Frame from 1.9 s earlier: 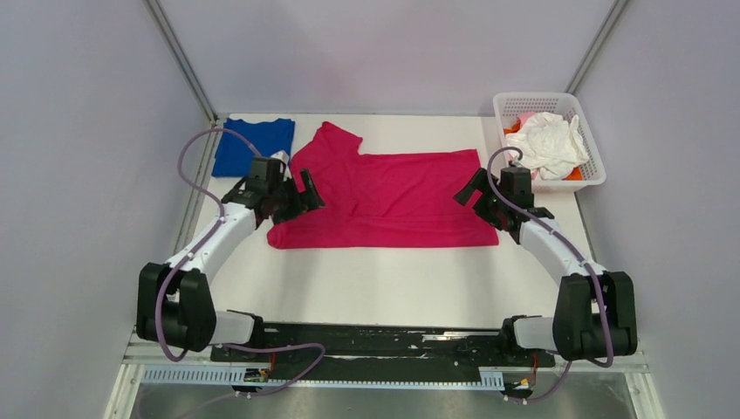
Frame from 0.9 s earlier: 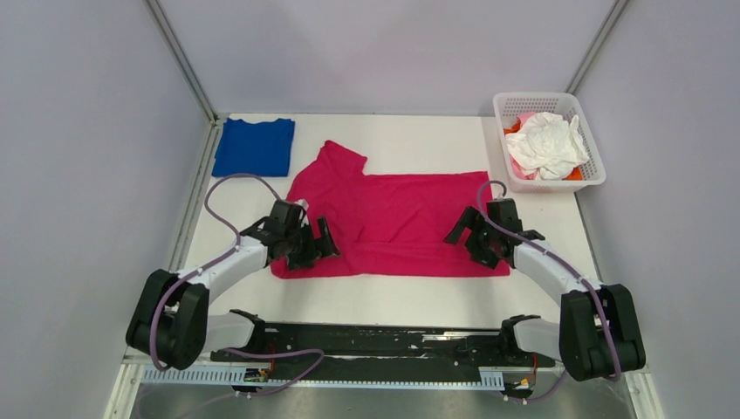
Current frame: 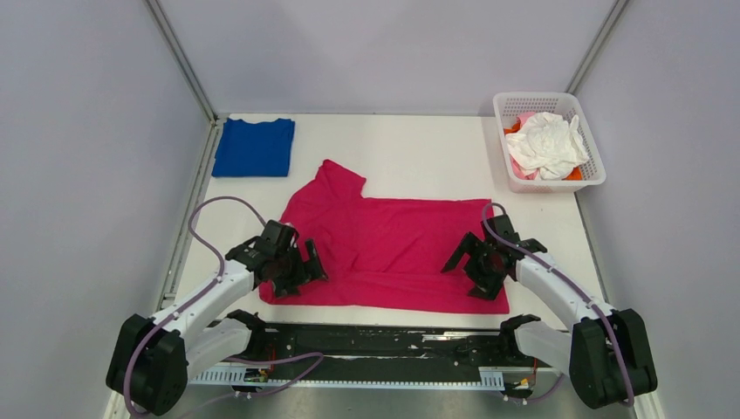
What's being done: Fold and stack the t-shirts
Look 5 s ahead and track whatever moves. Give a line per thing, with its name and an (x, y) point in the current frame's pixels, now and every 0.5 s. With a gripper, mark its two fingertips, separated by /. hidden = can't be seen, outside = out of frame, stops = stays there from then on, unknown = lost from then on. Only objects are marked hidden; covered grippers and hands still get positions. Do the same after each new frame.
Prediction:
robot's left gripper: (300, 292)/(328, 279) (294, 281)/(324, 269) (309, 176)/(340, 171) (323, 164)/(348, 162) (327, 168)/(349, 167) (337, 165)/(348, 166) (340, 166)/(340, 166) (343, 169)/(343, 169) (344, 169)/(344, 169) (340, 169)/(340, 169) (337, 176)/(337, 176)
robot's right gripper: (442, 272)/(469, 294) (437, 239)/(463, 257) (444, 216)/(474, 231) (453, 218)/(483, 233) (453, 221)/(483, 236) (453, 223)/(483, 237) (460, 217)/(490, 232) (466, 188)/(495, 202) (468, 192)/(492, 203) (478, 202)/(490, 208) (486, 208)/(486, 208)

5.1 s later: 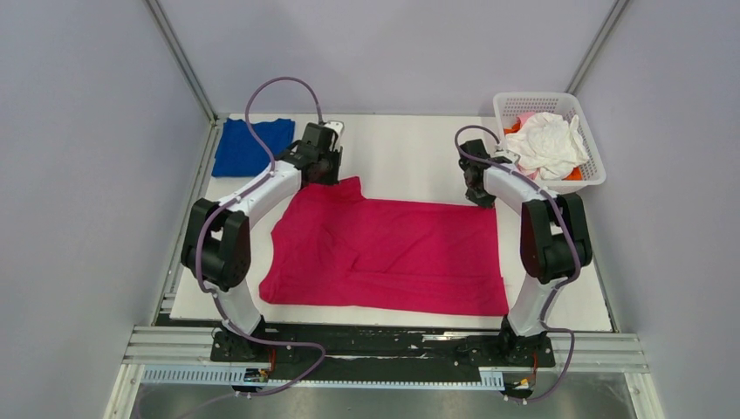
red t-shirt: (380, 251) (384, 257) (387, 267) (386, 271) (386, 271) (386, 271) (386, 271) (386, 271) (390, 261) (391, 228) (392, 207)
robot's left gripper: (336, 179)/(336, 179) (328, 196)/(328, 196) (313, 226)/(313, 226) (309, 261)/(309, 261) (297, 274)/(330, 272) (338, 267)/(367, 267) (351, 279)/(379, 284) (321, 254)/(351, 248) (315, 248)/(337, 229) (352, 158)/(367, 137) (382, 130)/(391, 111)
robot's right gripper: (485, 205)/(486, 205) (482, 213)/(483, 213) (483, 224)/(483, 224) (479, 246)/(481, 247) (474, 243)/(506, 264) (473, 230)/(504, 250) (471, 231)/(502, 250) (448, 229)/(479, 244) (433, 242)/(463, 254) (410, 253)/(437, 260) (380, 297)/(405, 287)

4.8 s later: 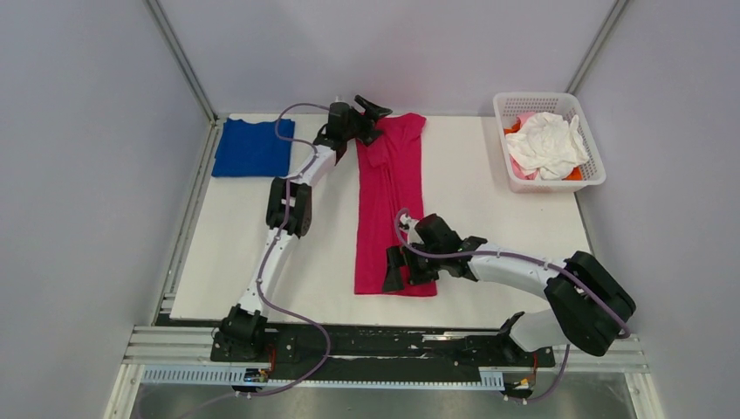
robot's left gripper: (381, 132)/(390, 112) (384, 133)/(396, 118) (381, 129)/(400, 118) (366, 172)/(392, 164) (341, 278)/(369, 277) (347, 293)/(368, 291) (357, 300)/(370, 298) (360, 300)/(360, 300) (356, 313)/(356, 313) (366, 281)/(366, 281) (365, 230)/(365, 230)
robot's right gripper: (383, 290)/(407, 283) (383, 283)/(411, 275) (380, 273)/(408, 265) (420, 258)/(451, 263) (428, 279)/(451, 286) (428, 287)/(439, 291) (428, 289)/(433, 292) (430, 293)/(430, 293) (429, 301)/(429, 301) (419, 274)/(420, 274) (419, 230)/(420, 230)

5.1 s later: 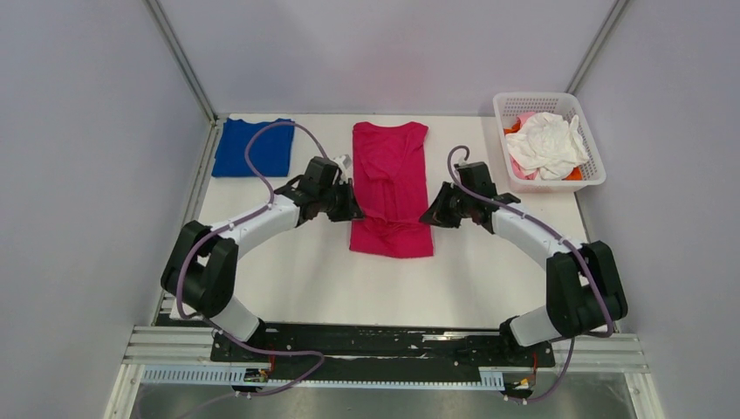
red t-shirt: (391, 190) (391, 184) (391, 180) (393, 179) (393, 179) (393, 179) (393, 179) (393, 179) (391, 189) (388, 217) (387, 211)
robot's left gripper: (363, 217)/(363, 217) (361, 198)/(361, 198) (361, 187)/(361, 187) (345, 168)/(369, 160) (343, 215)/(368, 210) (350, 238)/(369, 234) (363, 232)/(365, 232) (364, 230)/(364, 230) (355, 236)/(355, 236) (344, 280)/(344, 280) (347, 237)/(347, 237)
robot's right gripper: (421, 219)/(422, 219) (427, 192)/(427, 192) (426, 180)/(427, 180) (425, 157)/(443, 171) (428, 196)/(451, 211) (427, 214)/(449, 229) (427, 215)/(448, 229) (428, 219)/(440, 227) (429, 234)/(430, 234) (428, 271)/(429, 272) (436, 233)/(436, 233)

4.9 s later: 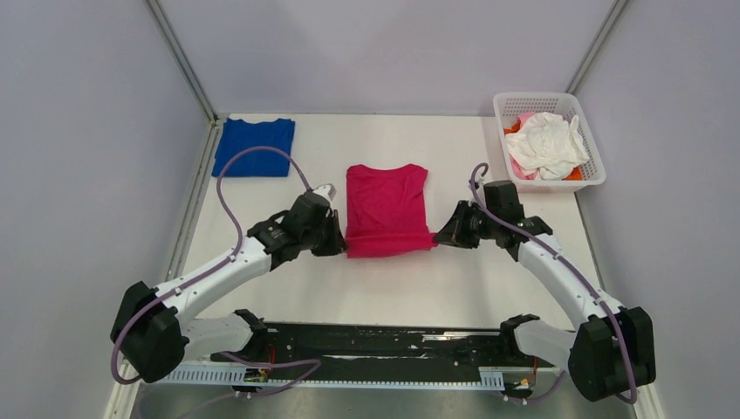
red t-shirt: (387, 212) (388, 204) (387, 198) (386, 191) (385, 191) (385, 191) (385, 202) (385, 222) (385, 223) (385, 223) (382, 218)
robot's left gripper: (346, 247)/(346, 247) (346, 199)/(346, 199) (346, 176)/(346, 176) (348, 166)/(348, 166) (334, 153)/(360, 146) (358, 165)/(380, 157) (359, 166)/(380, 154) (348, 203)/(373, 193) (338, 196)/(365, 188) (335, 231)/(359, 226) (353, 219)/(353, 219)
robot's right gripper: (435, 239)/(435, 239) (434, 194)/(435, 194) (431, 168)/(431, 169) (428, 161)/(429, 162) (426, 150)/(445, 164) (401, 153)/(418, 166) (404, 156)/(420, 171) (401, 186)/(421, 199) (429, 176)/(454, 188) (454, 182)/(482, 198) (454, 187)/(483, 202)

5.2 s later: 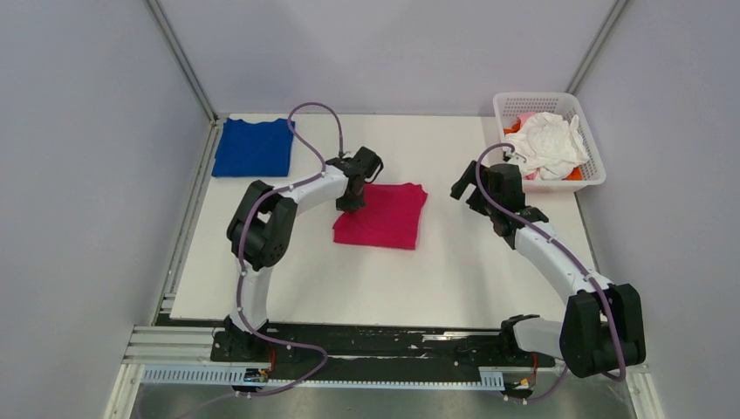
red t-shirt: (380, 215) (343, 190) (311, 163) (281, 137) (274, 132) (268, 126) (266, 124) (260, 138) stops
robot's left gripper: (347, 209)/(347, 209) (315, 158)/(315, 158) (276, 124)/(276, 124) (260, 118)/(260, 118) (257, 111)/(257, 111) (254, 105)/(254, 105) (248, 103)/(248, 103) (233, 123)/(233, 123) (223, 129)/(227, 129) (207, 132)/(235, 130) (262, 140)/(294, 131)

